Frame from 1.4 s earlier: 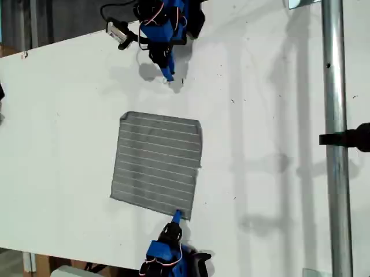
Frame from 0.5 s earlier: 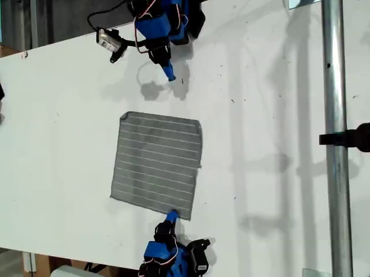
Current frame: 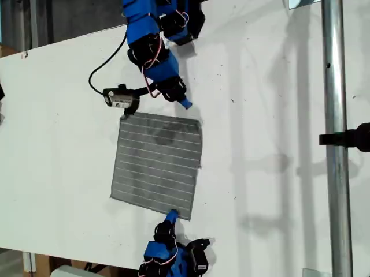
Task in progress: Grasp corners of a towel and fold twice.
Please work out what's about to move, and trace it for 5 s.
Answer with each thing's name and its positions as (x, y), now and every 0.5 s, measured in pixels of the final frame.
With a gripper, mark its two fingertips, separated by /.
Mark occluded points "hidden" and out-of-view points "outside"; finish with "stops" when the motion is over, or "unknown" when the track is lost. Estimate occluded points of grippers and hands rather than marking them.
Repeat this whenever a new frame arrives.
robot's left gripper: (175, 208)/(175, 209) (175, 208)/(175, 209) (175, 208)/(175, 209) (175, 208)/(175, 209) (168, 211)/(168, 211) (168, 215)/(168, 215) (173, 212)/(163, 229) (180, 213)/(172, 230) (183, 211)/(179, 225) (184, 208)/(184, 208) (184, 207)/(184, 208)
robot's right gripper: (187, 109)/(187, 109) (181, 126)/(174, 113) (184, 127)/(176, 113) (191, 122)/(185, 112) (192, 124)/(192, 123) (192, 124)/(192, 124) (193, 124)/(192, 124) (193, 124)/(193, 124) (193, 124)/(193, 124) (195, 124)/(195, 124) (203, 123)/(203, 123)

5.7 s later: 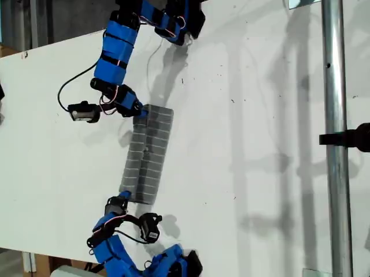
gray striped towel: (147, 154) (145, 152) (147, 152) (148, 151) (148, 151) (148, 151) (148, 148) (155, 132) (163, 117) (162, 126) (164, 131)
robot's left gripper: (127, 189)/(127, 189) (119, 184)/(119, 184) (140, 187)/(140, 189) (132, 200)/(131, 216) (151, 205)/(150, 210) (161, 205)/(160, 208) (163, 206)/(161, 208) stops
robot's right gripper: (143, 112)/(143, 112) (133, 113)/(133, 113) (163, 113)/(162, 113) (154, 104)/(151, 92) (166, 84)/(168, 69) (166, 101)/(170, 85) (154, 113)/(158, 102) (167, 83)/(167, 82) (162, 100)/(162, 99) (157, 129)/(157, 129) (140, 135)/(140, 128)

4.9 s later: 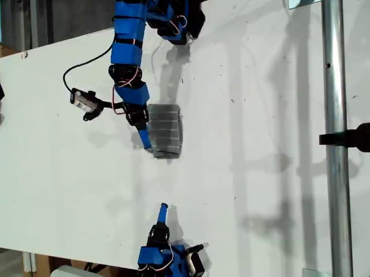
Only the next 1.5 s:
robot's left gripper: (164, 206)/(163, 209) (167, 203)/(166, 205) (173, 209)/(173, 209) (175, 210)/(175, 210)
robot's right gripper: (144, 139)/(144, 129) (148, 87)/(148, 86) (167, 72)/(168, 70) (168, 72)/(169, 70)

